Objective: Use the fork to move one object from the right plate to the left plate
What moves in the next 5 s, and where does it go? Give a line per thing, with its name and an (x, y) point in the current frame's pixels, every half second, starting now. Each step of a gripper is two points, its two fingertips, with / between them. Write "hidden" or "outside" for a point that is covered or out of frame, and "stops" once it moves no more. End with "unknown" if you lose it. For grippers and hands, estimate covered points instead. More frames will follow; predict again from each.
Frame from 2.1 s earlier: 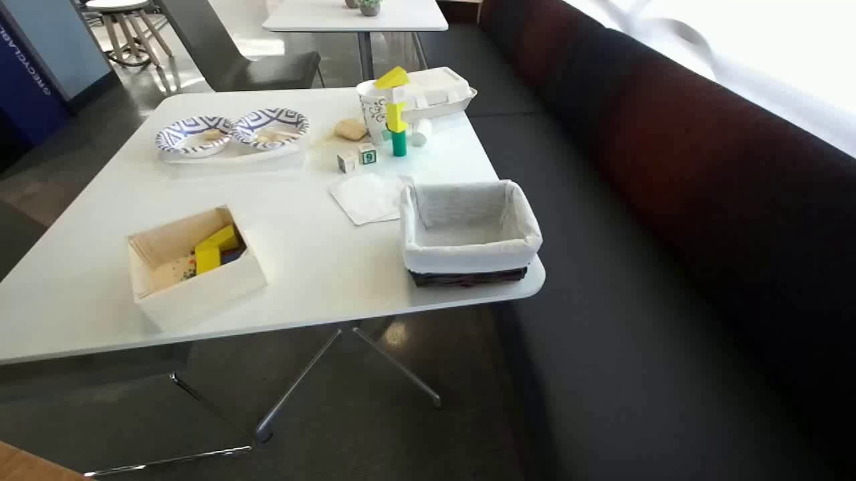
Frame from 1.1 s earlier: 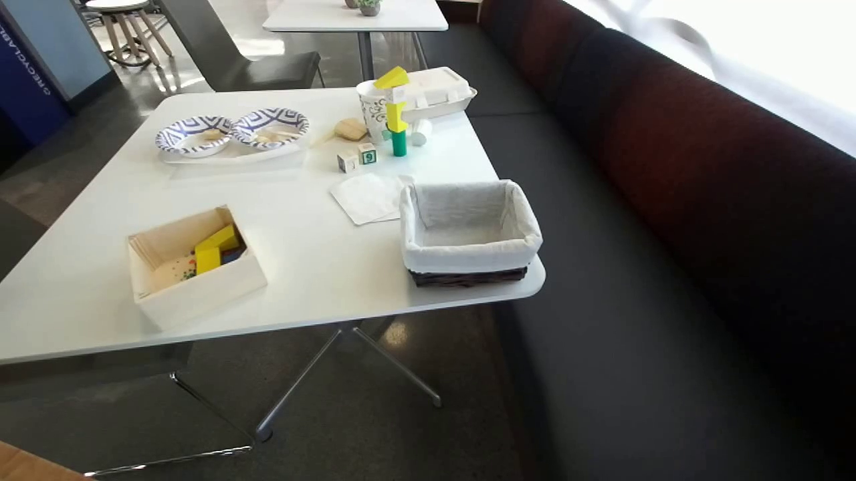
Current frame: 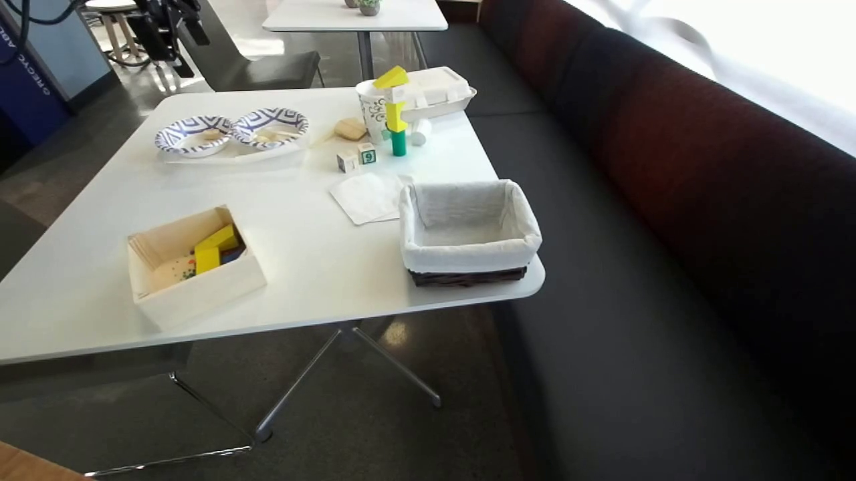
white plastic fork: (281, 134) (281, 134) (281, 134) (281, 134) (281, 134) (281, 134) (281, 134) (281, 132) (282, 131) (288, 99) (290, 91)
gripper: (190, 76)/(204, 46) (206, 71)/(219, 41) (234, 92)/(251, 64) (251, 109)/(272, 84) (260, 124)/(284, 100) (274, 129)/(290, 113) (284, 134)/(293, 125) (283, 138)/(293, 129) (287, 133)/(290, 130) (298, 88)/(300, 84) (292, 79)/(294, 75)

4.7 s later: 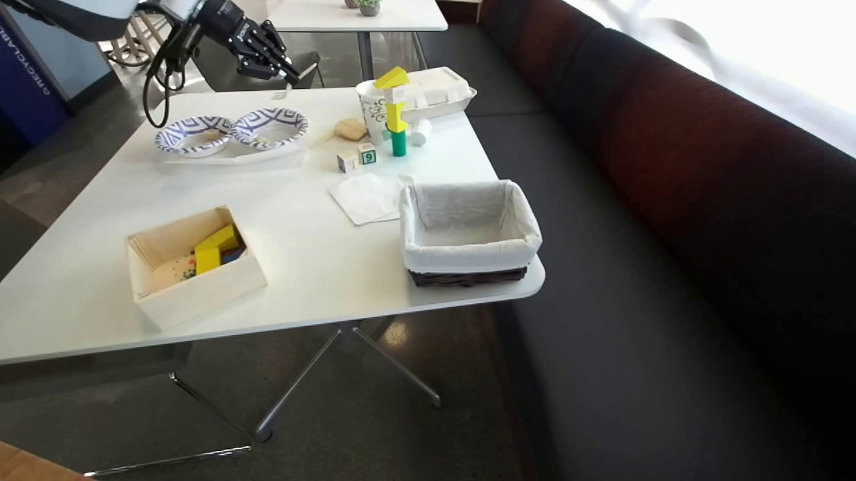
white plastic fork: (290, 87) (290, 92) (289, 98) (288, 103) (286, 108) (289, 106) (288, 106) (288, 107) (284, 110) (279, 114) (277, 118)
gripper: (297, 82)/(299, 78) (293, 80)/(294, 76) (290, 96)/(291, 92) (296, 96)/(297, 93) (294, 102)/(295, 99) (296, 99)/(296, 97) (296, 100)/(296, 98) (296, 101)/(297, 98) (290, 106)/(290, 104) (287, 110)/(288, 108) (285, 115)/(285, 113)

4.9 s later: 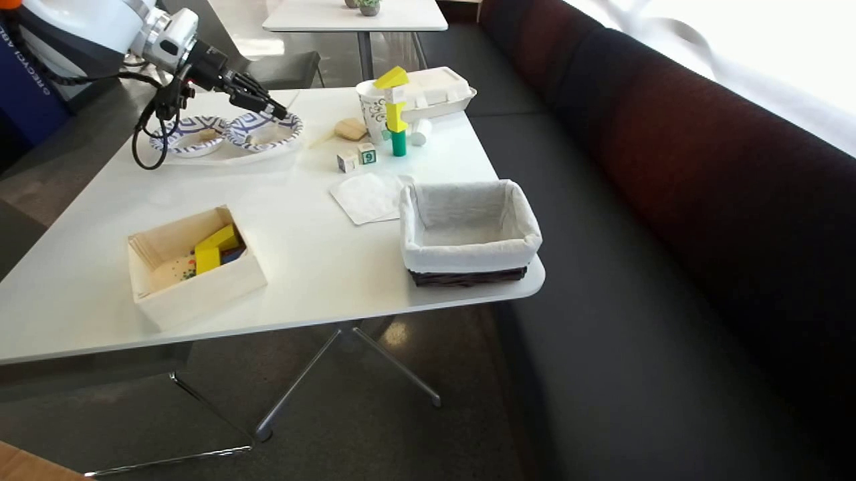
small white food piece: (258, 138) (253, 137) (247, 137) (243, 135) stops
tan food piece: (206, 135) (201, 135) (196, 135) (192, 136) stops

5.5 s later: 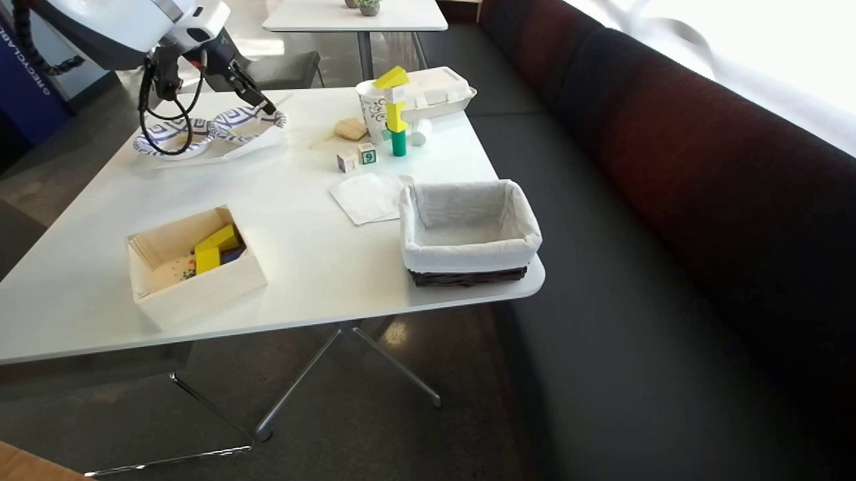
white plastic fork: (261, 114) (252, 119) (249, 123) (249, 123) (250, 123) (245, 125) (245, 125) (250, 121) (250, 115) (229, 108) (203, 108)
blue patterned paper plate: (249, 128) (236, 131) (232, 132) (230, 131) (230, 131) (229, 132) (232, 131) (237, 130) stops
blue patterned paper plate: (175, 140) (161, 142) (156, 143) (154, 144) (153, 144) (151, 145) (154, 144) stops
small white food piece: (237, 132) (227, 135) (223, 135) (221, 135) (219, 135) (216, 135) (217, 133) (221, 130) (220, 124) (198, 117) (172, 121)
tan food piece: (186, 138) (174, 139) (170, 140) (169, 142) (166, 142) (164, 142) (167, 141) stops
gripper: (273, 111)/(272, 109) (262, 116)/(261, 114) (259, 121)/(257, 119) (261, 120)/(259, 117) (262, 121)/(261, 118) (252, 126)/(250, 123) (255, 124)/(253, 122) (264, 123)/(262, 120) (264, 115)/(262, 112) (240, 105)/(238, 102) (210, 106)/(207, 103)

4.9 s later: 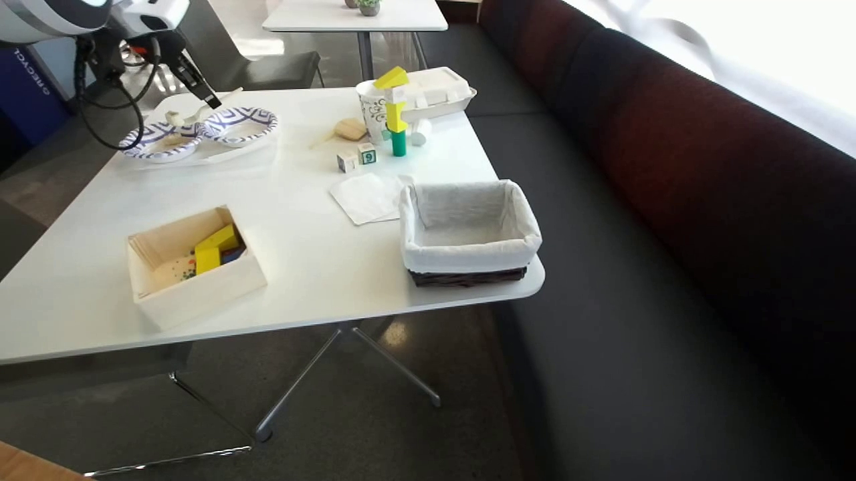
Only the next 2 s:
white plastic fork: (206, 107) (194, 112) (182, 118) (180, 124) (178, 130)
small white food piece: (174, 119) (165, 128) (156, 136) (156, 141) (155, 146)
gripper: (216, 105)/(214, 102) (202, 106)/(199, 103) (193, 116)/(190, 114) (184, 118)/(180, 117) (189, 126)/(179, 125)

